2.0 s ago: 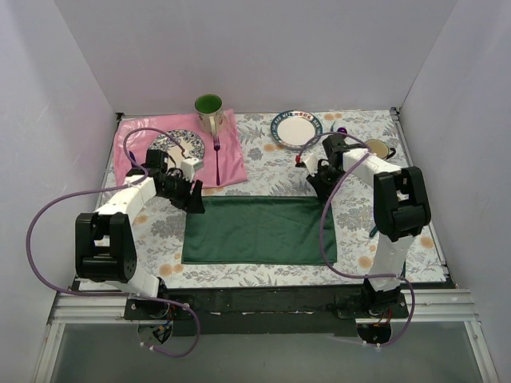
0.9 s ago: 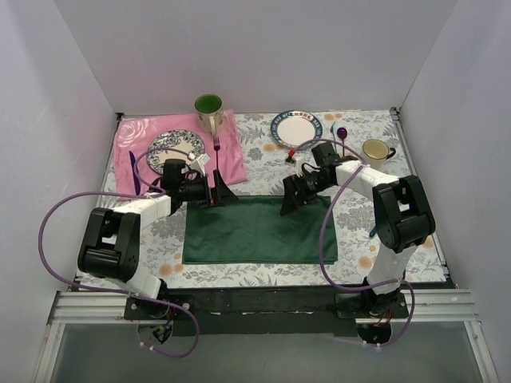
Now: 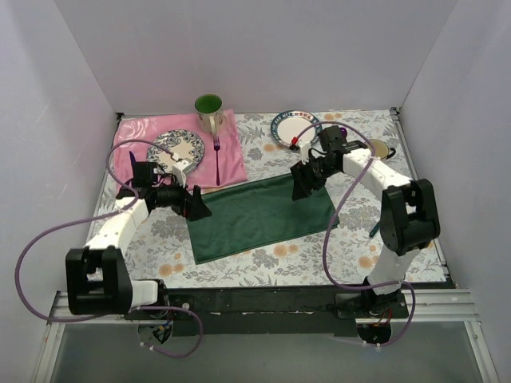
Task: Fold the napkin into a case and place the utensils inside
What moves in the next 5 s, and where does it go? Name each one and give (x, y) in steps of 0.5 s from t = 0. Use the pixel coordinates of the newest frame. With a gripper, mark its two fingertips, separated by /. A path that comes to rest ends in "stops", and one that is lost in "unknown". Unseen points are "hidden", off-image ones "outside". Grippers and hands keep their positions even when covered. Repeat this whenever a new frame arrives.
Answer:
robot's left gripper: (197, 203)/(212, 213) (206, 216)/(215, 224) (204, 251)/(205, 259) (202, 255)/(203, 263) (201, 257)/(202, 263) (201, 259)/(201, 260) (200, 259)/(200, 260) (201, 248)/(203, 266) (205, 217)/(220, 240) (202, 202)/(222, 214) (209, 202)/(227, 206)
robot's right gripper: (293, 199)/(301, 191) (296, 214)/(301, 211) (303, 224)/(308, 221) (305, 226)/(310, 223) (306, 226)/(311, 223) (306, 227)/(311, 224) (306, 227)/(311, 224) (304, 220)/(309, 217) (305, 215)/(309, 212) (307, 242)/(311, 238) (293, 213)/(301, 204)

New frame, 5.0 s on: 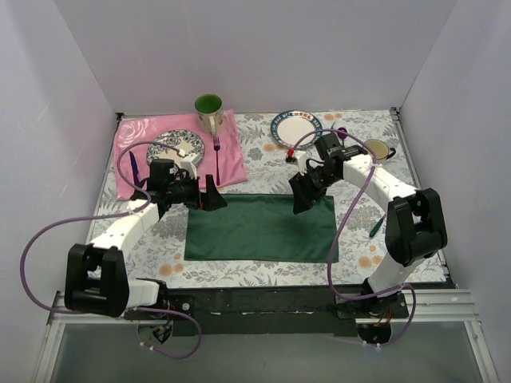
robot's left gripper: (209, 200)/(227, 203) (204, 220)/(221, 237) (207, 231)/(221, 251) (206, 222)/(223, 237) (234, 189)/(248, 188) (245, 202)/(257, 192) (227, 206)/(235, 192) (210, 206)/(214, 190) (209, 207)/(213, 191) (207, 202)/(213, 188) (204, 198)/(221, 204)
robot's right gripper: (294, 212)/(302, 204) (296, 222)/(304, 215) (298, 227)/(307, 220) (296, 223)/(307, 214) (269, 172)/(280, 164) (262, 204)/(271, 204) (271, 205)/(278, 206) (279, 205)/(283, 208) (298, 199)/(302, 204) (309, 200)/(312, 203) (305, 193)/(308, 192)

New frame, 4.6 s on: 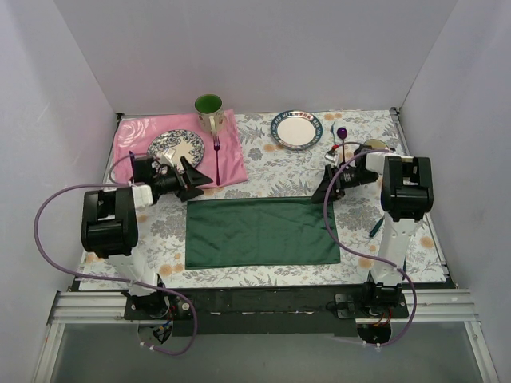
dark green napkin: (262, 232) (261, 232) (261, 232) (260, 229) (260, 229) (260, 229) (261, 229) (263, 230) (271, 229) (284, 232) (292, 234)
robot's left gripper: (204, 192)/(213, 180) (204, 212)/(217, 217) (207, 229)/(211, 232) (198, 207)/(208, 211) (183, 217)/(194, 218) (185, 218)/(195, 219) (191, 217)/(193, 217) (196, 220)/(198, 220) (216, 208)/(217, 208) (261, 214)/(263, 215) (302, 223)/(303, 223)
robot's right gripper: (311, 199)/(314, 201) (302, 196)/(305, 194) (305, 211)/(307, 209) (308, 213)/(310, 212) (313, 216)/(315, 214) (319, 220)/(321, 218) (330, 221)/(333, 220) (336, 225)/(342, 224) (336, 228)/(342, 227) (334, 231)/(339, 231) (333, 233)/(336, 233)

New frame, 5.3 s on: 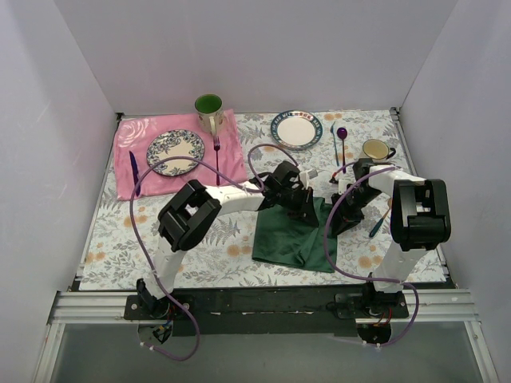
dark green napkin: (296, 234) (298, 233) (299, 232) (299, 232) (299, 232) (299, 233) (297, 237) (288, 236) (277, 226) stops
robot's left gripper: (318, 225)/(320, 225) (328, 229)/(332, 228) (272, 202)/(282, 203) (250, 238)/(256, 239) (249, 233)/(256, 244) (259, 259)/(261, 272) (256, 253)/(259, 265) (236, 227)/(240, 234) (219, 210)/(227, 220) (227, 218)/(236, 229) (241, 228)/(248, 234)
robot's right gripper: (334, 233)/(337, 233) (337, 231)/(340, 231) (345, 214)/(349, 214) (342, 209)/(345, 209) (327, 188)/(339, 182) (323, 206)/(330, 201) (326, 219)/(329, 218) (318, 235)/(322, 233) (302, 233)/(309, 232) (317, 216)/(319, 216) (309, 231)/(309, 231)

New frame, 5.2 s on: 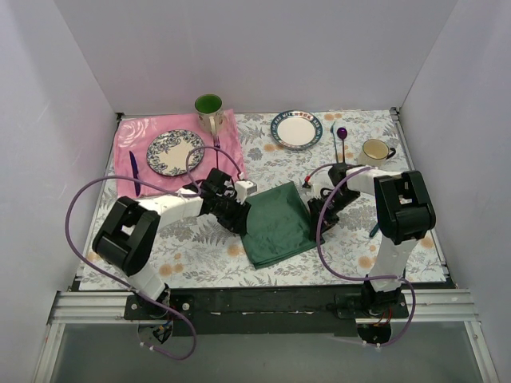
robot's left gripper: (240, 227)/(246, 232) (240, 214)/(247, 223) (250, 248)/(253, 261) (252, 252)/(254, 266) (254, 252)/(256, 265) (253, 254)/(254, 265) (255, 252)/(255, 262) (250, 204)/(260, 216) (258, 201)/(267, 195) (250, 214)/(257, 205) (244, 198)/(251, 205)
robot's right gripper: (310, 237)/(311, 237) (306, 225)/(309, 224) (314, 227)/(320, 225) (314, 233)/(318, 232) (317, 234)/(317, 234) (318, 235)/(318, 235) (318, 237)/(319, 237) (303, 193)/(311, 188) (275, 181)/(283, 182) (274, 189)/(281, 192) (272, 193)/(274, 192)

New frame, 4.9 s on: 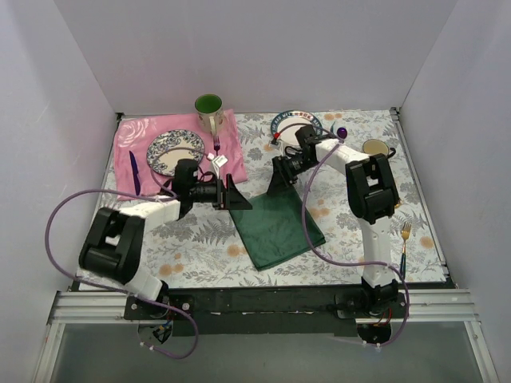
dark green napkin: (277, 226) (277, 226) (277, 226) (277, 226) (277, 226) (277, 226) (271, 237) (271, 242) stops
robot's left gripper: (245, 207)/(253, 207) (256, 253)/(255, 263) (258, 262)/(256, 272) (260, 264)/(258, 269) (260, 265)/(260, 266) (261, 264)/(260, 266) (261, 264)/(261, 265) (267, 237)/(267, 239) (276, 209)/(276, 210) (276, 201)/(276, 203) (280, 198)/(280, 200)
robot's right gripper: (267, 194)/(271, 192) (298, 228)/(298, 228) (300, 231)/(300, 231) (300, 231)/(300, 231) (296, 201)/(298, 200) (293, 192)/(296, 191) (280, 205)/(282, 204) (286, 205)/(289, 204) (303, 197)/(303, 197) (303, 212)/(303, 212) (304, 220)/(304, 220)

